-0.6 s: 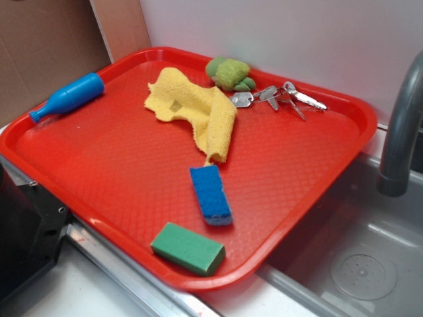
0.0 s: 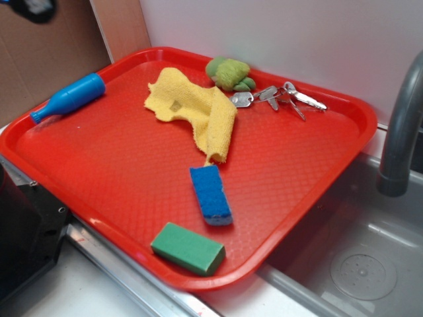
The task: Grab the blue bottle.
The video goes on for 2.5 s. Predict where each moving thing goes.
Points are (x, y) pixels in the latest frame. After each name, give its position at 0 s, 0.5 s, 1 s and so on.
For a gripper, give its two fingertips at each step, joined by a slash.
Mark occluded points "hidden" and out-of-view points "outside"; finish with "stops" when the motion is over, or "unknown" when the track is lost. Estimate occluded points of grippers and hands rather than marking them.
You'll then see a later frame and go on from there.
blue plastic bottle: (71, 96) (71, 96) (73, 97) (77, 99) (91, 108) (103, 112)
robot's right gripper: outside/(44, 13) (64, 42)/(87, 63) (60, 75)/(80, 93) (72, 90)/(90, 108) (91, 108)/(108, 127) (105, 110)/(123, 123)

